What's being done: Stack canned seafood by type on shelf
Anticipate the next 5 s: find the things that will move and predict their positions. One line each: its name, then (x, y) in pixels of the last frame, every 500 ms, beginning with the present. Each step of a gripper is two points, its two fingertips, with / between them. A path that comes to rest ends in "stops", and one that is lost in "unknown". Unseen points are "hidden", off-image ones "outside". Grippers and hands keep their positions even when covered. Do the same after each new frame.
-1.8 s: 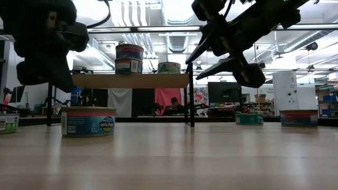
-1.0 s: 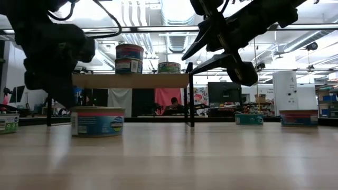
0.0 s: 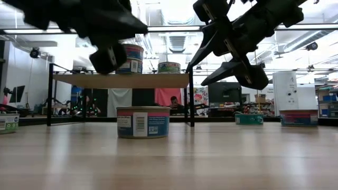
blue and red tuna can: (143, 122) (143, 122) (143, 122) (143, 122) (143, 122) (143, 122) (142, 121) (142, 121) (144, 110) (143, 110) (141, 109)
robot's left gripper: (146, 31)/(146, 31) (125, 83)/(125, 83) (128, 87)/(128, 87) (123, 108)/(123, 108) (120, 114)/(120, 114) (119, 116)/(119, 116) (117, 117)/(117, 117) (116, 118)/(116, 118) (114, 122)/(114, 122) (109, 127)/(109, 127) (108, 127)/(108, 127)
robot's right gripper: (190, 70)/(201, 84) (189, 68)/(200, 84) (170, 89)/(184, 105) (171, 91)/(185, 106) (168, 88)/(183, 104) (165, 86)/(186, 108) (165, 86)/(186, 108) (161, 101)/(184, 123) (153, 91)/(175, 116) (149, 86)/(165, 107) (148, 82)/(159, 89)

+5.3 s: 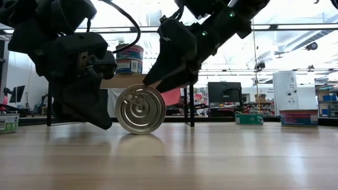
blue and red tuna can: (140, 109) (135, 109) (135, 109) (139, 109) (146, 109) (155, 97) (160, 54) (156, 19) (150, 1) hidden hidden
robot's left gripper: (109, 127)/(109, 127) (109, 126)/(109, 126) (94, 129)/(94, 129) (115, 113)/(115, 113) (120, 111)/(120, 111) (124, 95)/(124, 95) (136, 24)/(136, 24) outside outside outside outside
robot's right gripper: (146, 86)/(155, 94) (140, 96)/(149, 102) (138, 94)/(143, 97) (141, 96)/(144, 99) (145, 106)/(146, 110) (154, 104)/(156, 109) (163, 50)/(165, 58) outside/(151, 4) outside outside outside

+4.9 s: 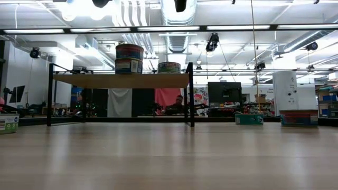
blue and red tuna can: hidden hidden (112, 14) (87, 34) (85, 48) (85, 57) (87, 61) (88, 64) (88, 65) stops
robot's left gripper: outside outside (104, 17)/(110, 7) (76, 35)/(85, 27) (73, 49)/(83, 43) (75, 61)/(84, 53) (76, 62)/(86, 52) (73, 65)/(90, 50) (77, 54)/(94, 37) (90, 23)/(102, 8) (106, 12)/(115, 2)
robot's right gripper: outside outside outside/(155, 3) outside/(156, 8) outside/(157, 10) outside/(157, 10) outside/(157, 10) outside/(157, 11) outside/(161, 18) (183, 28)/(194, 46) (226, 69)/(233, 71)

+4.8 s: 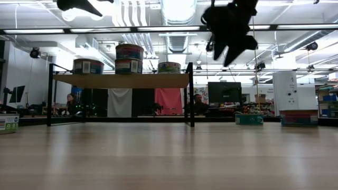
teal tuna can: (249, 119) (249, 119) (249, 119) (249, 119) (245, 120) (239, 122) (231, 123) (224, 124) (216, 124) (211, 124) (209, 124)
robot's left gripper: (103, 15)/(113, 3) (106, 7)/outside outside outside outside (117, 1)/outside outside outside outside outside (184, 30)/(184, 30)
robot's right gripper: (216, 61)/(225, 66) (239, 85)/(242, 85) (247, 106)/(247, 106) (251, 114)/(252, 114) (248, 116)/(248, 116) (223, 110)/(224, 111) (228, 91)/(228, 91) (259, 114)/(260, 114) (228, 110)/(228, 110) (240, 88)/(241, 88) (241, 107)/(241, 107)

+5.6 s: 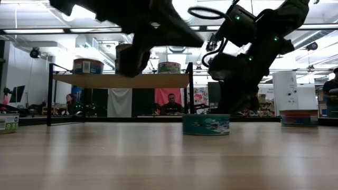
teal tuna can: (206, 125) (197, 125) (189, 126) (185, 127) (186, 127) (187, 126) (185, 121) (179, 109) (191, 112) (196, 117) (191, 109)
robot's left gripper: (202, 42)/(202, 42) (175, 86)/(175, 86) (162, 105)/(162, 105) (163, 104)/(163, 104) (170, 97)/(170, 97) (168, 116)/(168, 116) (166, 119)/(166, 119) (160, 127)/(160, 127) (170, 115)/(170, 115) (174, 125)/(174, 125) (170, 134)/(170, 134)
robot's right gripper: (216, 122)/(216, 122) (223, 120)/(223, 120) (216, 111)/(216, 111) (211, 106)/(220, 115) (209, 104)/(221, 118) (207, 100)/(221, 117) (206, 97)/(221, 118) (202, 91)/(217, 114) (192, 72)/(210, 103) (197, 104)/(217, 129) (193, 95)/(209, 122)

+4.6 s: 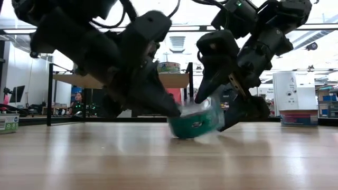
teal tuna can: (196, 117) (189, 109) (169, 109) (174, 109) (171, 109) (169, 108) (180, 91) (172, 50) (164, 41) (173, 50) (168, 60)
robot's left gripper: (173, 129)/(173, 129) (169, 135)/(169, 135) (165, 140)/(165, 140) (164, 141)/(164, 141) (164, 140)/(164, 140) (164, 140)/(164, 140) (146, 134)/(146, 134) (143, 59)/(143, 59) (122, 59)/(122, 59) (109, 64)/(109, 64) (97, 73)/(97, 73)
robot's right gripper: (198, 105)/(218, 130) (192, 94)/(206, 122) (197, 101)/(201, 114) (197, 92)/(193, 98) (187, 98)/(181, 103) (177, 96)/(175, 100) (189, 80)/(188, 86) (183, 38)/(186, 48) (171, 32)/(175, 43) (177, 42)/(182, 49) (172, 50)/(177, 57)

